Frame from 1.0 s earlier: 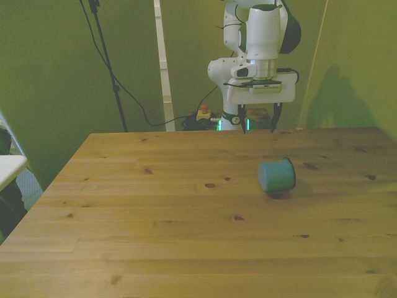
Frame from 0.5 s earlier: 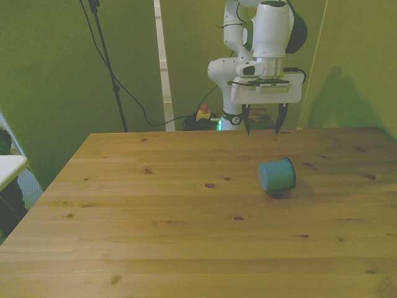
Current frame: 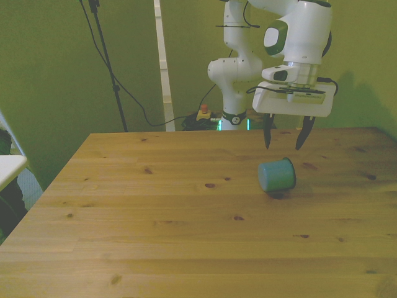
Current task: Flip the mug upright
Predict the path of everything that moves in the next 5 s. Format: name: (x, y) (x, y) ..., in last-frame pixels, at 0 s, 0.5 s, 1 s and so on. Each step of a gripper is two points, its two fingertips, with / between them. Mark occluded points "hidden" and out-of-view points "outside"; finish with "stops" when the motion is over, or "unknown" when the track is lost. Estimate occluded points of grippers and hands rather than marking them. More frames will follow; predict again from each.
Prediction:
teal enamel mug: (277, 176) (277, 176) (277, 176) (277, 176) (277, 176) (277, 176) (273, 176) (266, 176) (268, 171) (275, 165) (284, 165)
gripper: (268, 146)/(296, 147) (280, 151)/(306, 156) (274, 146)/(297, 157) (273, 146)/(293, 161) (266, 149)/(283, 166) (262, 150)/(279, 169) (261, 151)/(277, 169) (259, 159)/(267, 168) (256, 163)/(258, 167) (264, 152)/(264, 152) (264, 162)/(264, 162)

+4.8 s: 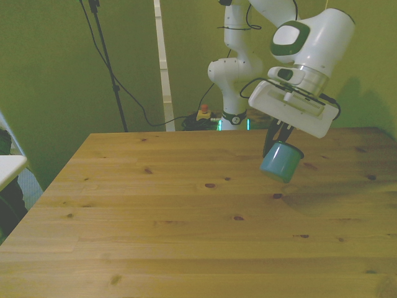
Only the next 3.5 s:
teal enamel mug: (282, 162) (287, 168) (295, 165) (294, 165) (290, 167) stops
gripper: (265, 155)/(265, 155) (269, 166)/(269, 166) (281, 164)/(281, 164) (276, 162)/(276, 162) (275, 166)/(275, 166) (271, 168)/(277, 168) (273, 164)/(289, 162) (276, 131)/(303, 131)

